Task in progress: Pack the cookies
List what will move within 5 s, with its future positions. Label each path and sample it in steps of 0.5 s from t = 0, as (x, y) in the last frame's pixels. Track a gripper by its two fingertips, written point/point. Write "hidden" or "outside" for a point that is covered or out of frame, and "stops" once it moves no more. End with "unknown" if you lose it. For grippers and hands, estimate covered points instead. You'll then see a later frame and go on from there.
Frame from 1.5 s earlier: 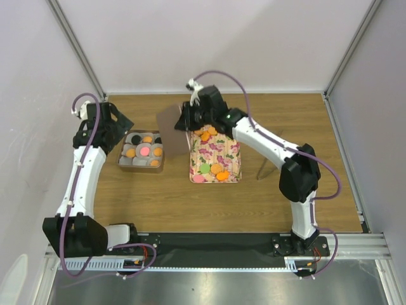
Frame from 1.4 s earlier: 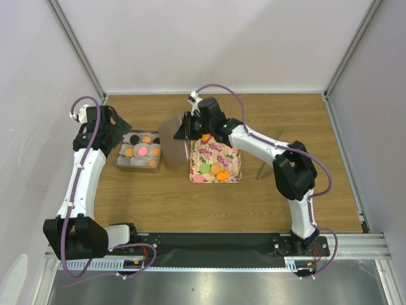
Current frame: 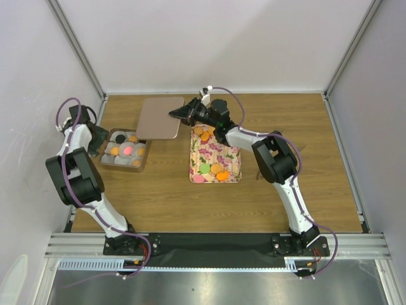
brown square tin lid: (160, 118) (160, 119) (159, 120) (157, 122) (152, 128) (149, 130) (146, 134) (143, 139) (144, 142) (146, 145) (148, 144)
square tin of cookies: (126, 150) (134, 150) (142, 151) (148, 151) stops
robot's left gripper: (98, 153)/(105, 140) (102, 153)/(105, 143) (114, 153)/(117, 145) (121, 157)/(125, 149) (123, 154)/(125, 149) (121, 153)/(122, 149) (108, 147)/(113, 134) (117, 146)/(125, 131) (118, 143)/(127, 128) (118, 145)/(128, 130) (121, 148)/(132, 134)
robot's right gripper: (169, 114)/(170, 115) (169, 113)/(170, 114) (169, 116)/(169, 117) (167, 116)/(168, 117) (161, 123)/(162, 124) (160, 124)/(160, 125) (152, 131)/(153, 132) (152, 134)/(152, 134) (154, 137)/(154, 138) (155, 140)/(156, 141) (159, 139)/(159, 140)

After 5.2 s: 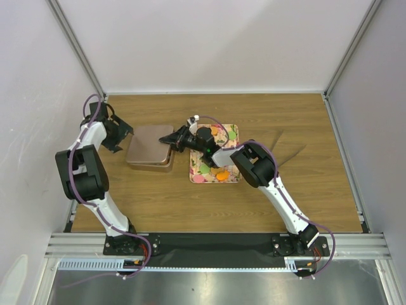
robot's left gripper: (122, 148)/(132, 135) (124, 148)/(135, 135) (125, 148)/(136, 135) (127, 146)/(138, 134) (130, 145)/(142, 133) stops
robot's right gripper: (160, 140)/(161, 141) (165, 141)/(166, 142) (171, 141)/(172, 143) (178, 142)/(178, 144) (182, 144)/(183, 146) (183, 135)/(183, 137) (173, 125)/(174, 127) (173, 130)/(174, 132) (174, 132)/(175, 133) (172, 139)/(173, 140) (169, 153)/(170, 154)

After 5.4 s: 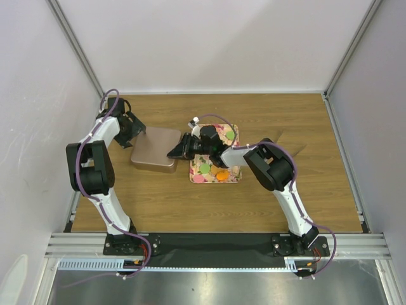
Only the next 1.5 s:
robot's left gripper: (132, 145)/(144, 133) (116, 125)/(130, 111) (135, 130)/(155, 124) (139, 154)/(159, 154)
robot's right gripper: (168, 155)/(169, 156) (169, 127)/(173, 129) (209, 112)/(227, 112) (252, 141)/(273, 145)

